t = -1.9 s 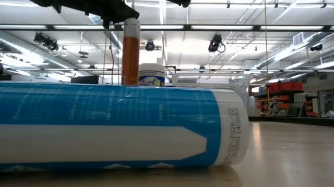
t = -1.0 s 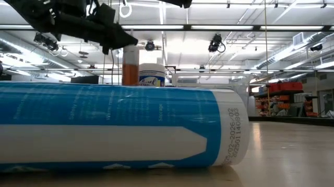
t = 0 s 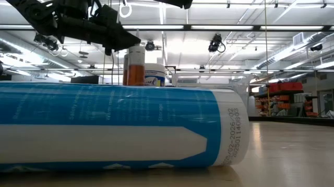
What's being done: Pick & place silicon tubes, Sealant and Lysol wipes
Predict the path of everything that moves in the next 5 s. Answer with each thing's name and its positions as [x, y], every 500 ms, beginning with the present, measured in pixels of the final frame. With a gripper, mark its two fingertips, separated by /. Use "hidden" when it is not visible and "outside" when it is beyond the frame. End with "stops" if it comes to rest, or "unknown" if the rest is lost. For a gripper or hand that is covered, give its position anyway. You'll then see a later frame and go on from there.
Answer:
robot's left gripper: [138, 45]/[140, 41] [135, 32]/[137, 29] [122, 2]/outside outside outside outside outside outside stops
robot's right gripper: outside outside/[154, 1] outside outside outside/[193, 5] outside/[273, 11] outside outside outside outside outside

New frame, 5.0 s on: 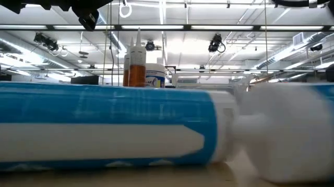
blue and white silicone tube: [115, 127] [85, 120] [84, 120] stops
blue and white silicone tube: [297, 132] [264, 124] [255, 116] [246, 108] [235, 62] [230, 14] [208, 6] [201, 6] [194, 3] hidden hidden
robot's left gripper: outside outside [114, 2]/outside [114, 1]/outside outside outside outside outside outside outside outside
robot's right gripper: outside outside outside/[303, 147] [311, 154]/[281, 148] [264, 80]/[247, 91] [200, 1]/[202, 13] outside outside outside outside outside

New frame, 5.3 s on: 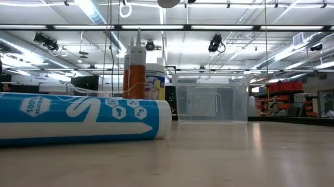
blue and white silicone tube: [169, 2] [161, 9] [159, 17] [165, 22] [167, 22] [168, 22] [168, 22] [181, 20] [202, 22] [208, 37] [205, 58]
robot's left gripper: outside outside outside outside outside outside [181, 0]/outside [179, 11]/outside [177, 18]/outside [178, 15]/outside [178, 14]/outside
robot's right gripper: outside outside outside outside outside outside outside outside outside [202, 5]/[209, 9] [195, 34]/[201, 37]

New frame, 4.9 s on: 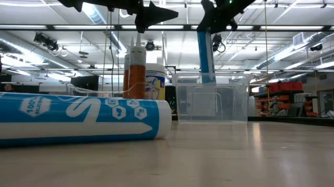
blue and white silicone tube: [206, 55] [199, 70] [195, 87] [192, 90] stops
robot's left gripper: [178, 14]/outside [178, 14]/outside [178, 14]/outside [178, 14]/outside [178, 14]/outside [178, 14]/outside [177, 20]/outside [150, 18]/outside outside outside outside
robot's right gripper: [197, 30]/[204, 33] [193, 44]/[199, 48] [187, 62]/[194, 65] [184, 65]/[190, 68] [183, 66]/[192, 70] [184, 60]/[193, 64] [185, 23]/[191, 30] outside/[181, 2] outside/[161, 10] [140, 41]/[124, 51] [76, 38]/[72, 50]

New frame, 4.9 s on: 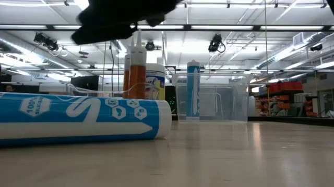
blue and white silicone tube: [81, 119] [81, 119] [83, 119] [89, 77] [95, 24] hidden hidden hidden hidden hidden hidden
robot's right gripper: [85, 27]/[78, 42] [95, 91]/[88, 90] [100, 133]/[93, 122] [101, 140]/[96, 133] [99, 40]/[94, 51] outside outside outside outside outside outside

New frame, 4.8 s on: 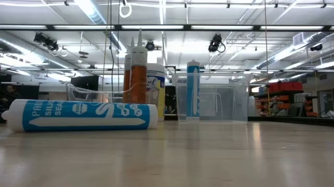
blue and white silicone tube: hidden [149, 1] [137, 15] [143, 24] [144, 22] [144, 22] [146, 22] [148, 22] [152, 22] [170, 25] [195, 28]
robot's left gripper: outside outside [151, 4]/outside [160, 13]/outside [161, 10]/outside [161, 10]/outside [162, 10]/outside [161, 13]/outside [160, 15]/outside [156, 18]/outside [154, 20]/[161, 4]

